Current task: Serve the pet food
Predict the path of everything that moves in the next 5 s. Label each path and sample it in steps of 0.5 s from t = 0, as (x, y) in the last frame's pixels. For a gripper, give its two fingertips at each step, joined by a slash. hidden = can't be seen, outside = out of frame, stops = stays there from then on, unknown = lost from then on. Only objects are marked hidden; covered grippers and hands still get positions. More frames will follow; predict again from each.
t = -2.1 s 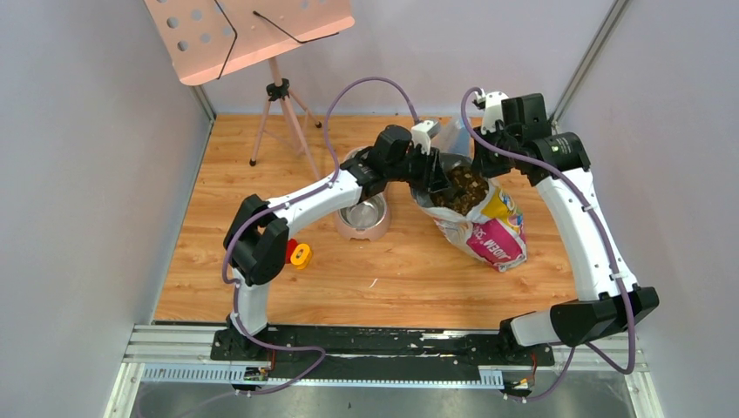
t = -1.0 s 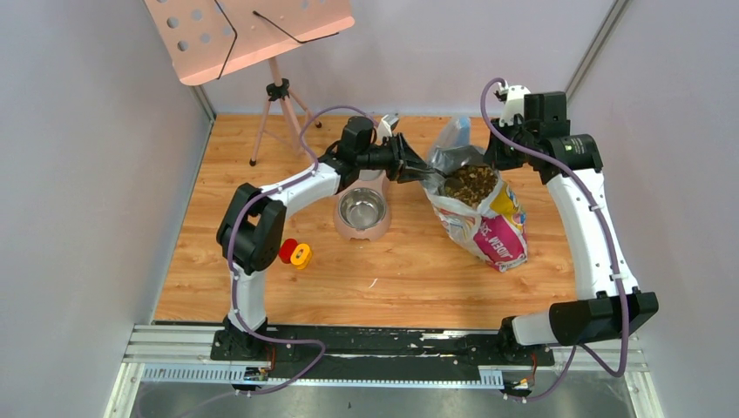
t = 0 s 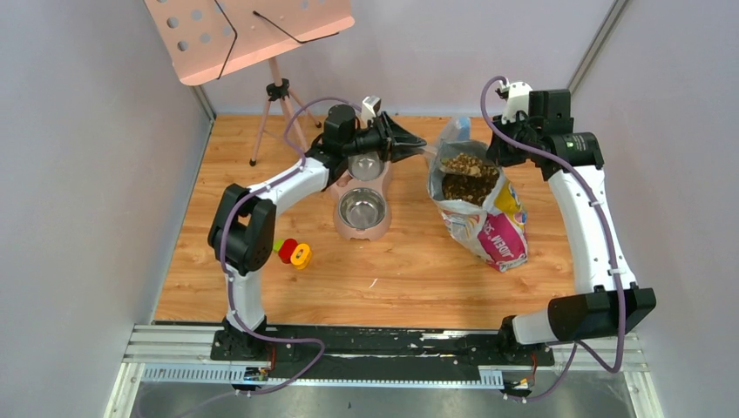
clear plastic scoop: (458, 162) (452, 162) (433, 145) (406, 138) (378, 145) (351, 152) (342, 172) (334, 194) (334, 201) (348, 201) (351, 196)
robot's left gripper: (424, 147)/(425, 143) (417, 146)/(418, 142) (403, 132)/(404, 128) (376, 130)/(376, 126) (345, 140)/(345, 135) (320, 148)/(320, 144) (306, 170)/(307, 166) (305, 189)/(306, 185) (309, 191)/(312, 188) (331, 187)/(336, 186) (334, 188)/(339, 191)

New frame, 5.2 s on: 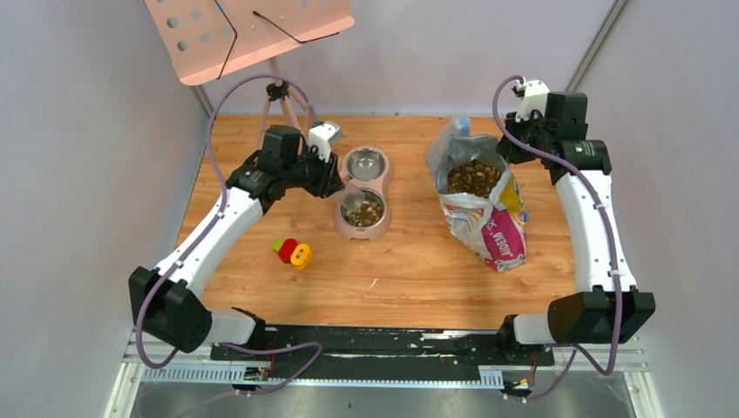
clear plastic scoop: (350, 194) (398, 156) (448, 169) (457, 177) (454, 184) (453, 186) (462, 180) (466, 176) (462, 167) (458, 150) (447, 142)
robot's left gripper: (339, 183)/(344, 186) (377, 136)/(380, 141) (435, 154)/(438, 158) (449, 164)/(453, 170) (454, 170)/(459, 175) (456, 179)/(460, 183) (453, 169)/(457, 170) (443, 162)/(446, 158) (417, 148)/(419, 143) (431, 136)/(432, 130) (415, 130)/(416, 124)

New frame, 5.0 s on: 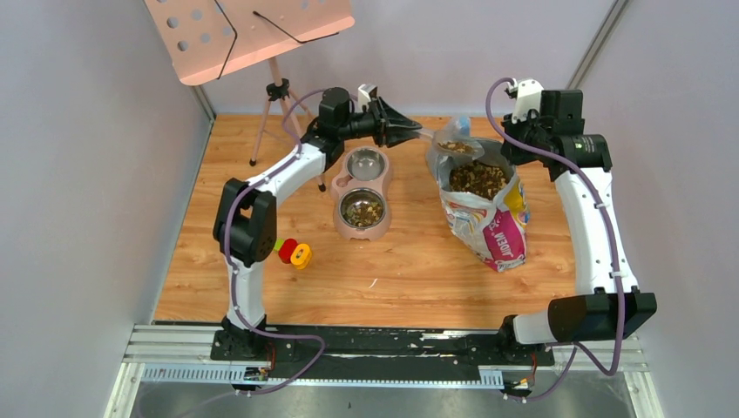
clear plastic scoop: (450, 142) (402, 136) (365, 145) (338, 159) (332, 168) (334, 173) (338, 169) (342, 160) (352, 161) (382, 166) (418, 153)
robot's left gripper: (418, 131)/(419, 125) (373, 131)/(373, 126) (333, 143)/(334, 138) (311, 158)/(312, 153) (307, 167)/(309, 162) (309, 166)/(310, 162) (321, 164)/(324, 160) (335, 152)/(341, 150) (332, 146)/(338, 145) (362, 161)/(365, 163) (409, 140)/(411, 144)

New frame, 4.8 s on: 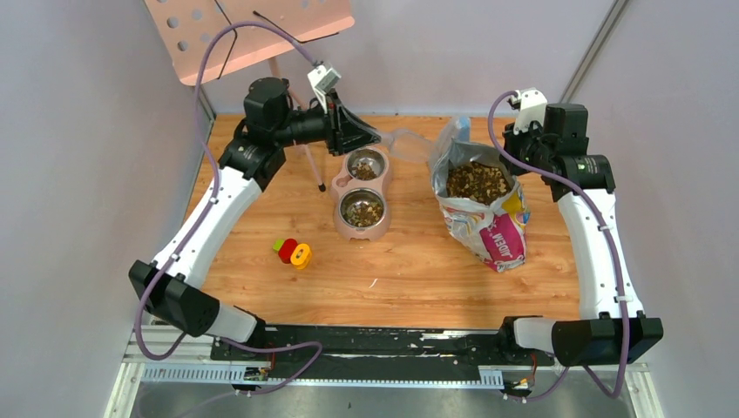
clear plastic scoop: (404, 144) (439, 166) (463, 183) (466, 193) (464, 197) (467, 186) (470, 176) (461, 167) (447, 158) (439, 152) (425, 156)
robot's left gripper: (379, 134)/(381, 138) (437, 151)/(440, 154) (460, 171)/(464, 175) (472, 182)/(475, 187) (468, 193)/(470, 199) (468, 194)/(470, 198) (464, 169)/(467, 169) (443, 159)/(445, 155) (407, 147)/(409, 142) (420, 143)/(421, 138) (393, 143)/(394, 138)
robot's right gripper: (502, 157)/(503, 157) (501, 157)/(502, 157) (499, 157)/(500, 157) (498, 159)/(499, 159) (497, 162)/(498, 162) (491, 172)/(492, 172) (495, 170)/(495, 170) (497, 167)/(498, 167) (500, 162)/(500, 162) stops

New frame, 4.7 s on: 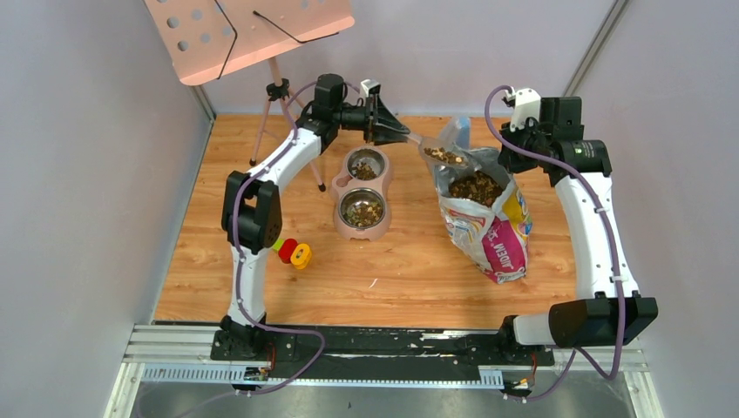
clear plastic scoop: (436, 150) (416, 162) (387, 158) (386, 155) (382, 154) (365, 156) (350, 161) (342, 165) (339, 163) (343, 165) (349, 167)
pink tripod music stand: (257, 55) (256, 55) (236, 54) stops
robot's left gripper: (407, 137)/(408, 132) (386, 147)/(387, 142) (356, 150)/(356, 145) (356, 150)/(356, 146) (350, 148)/(350, 144) (335, 154)/(335, 149) (324, 159)/(325, 155) (318, 164)/(320, 160) (318, 164)/(320, 160) (326, 160)/(329, 155) (339, 164)/(342, 160)

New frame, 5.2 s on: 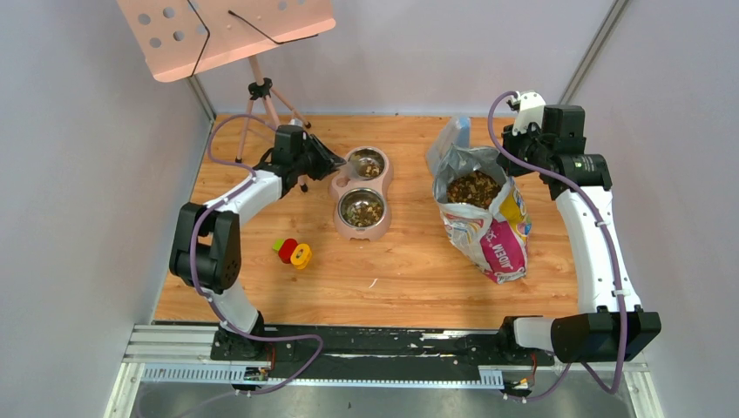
clear plastic scoop: (349, 167) (343, 166) (340, 163) (371, 161) (402, 159) (435, 157) (457, 174) (457, 186) (461, 183) (459, 194) (458, 199)
robot's left gripper: (340, 165)/(343, 161) (330, 162)/(335, 159) (328, 158)/(333, 156) (341, 164)/(345, 164) (364, 180)/(366, 183) (407, 143)/(408, 146) (437, 158)/(440, 161) (448, 176)/(452, 179) (455, 172)/(458, 177) (456, 189)/(459, 194) (456, 193)/(459, 197)

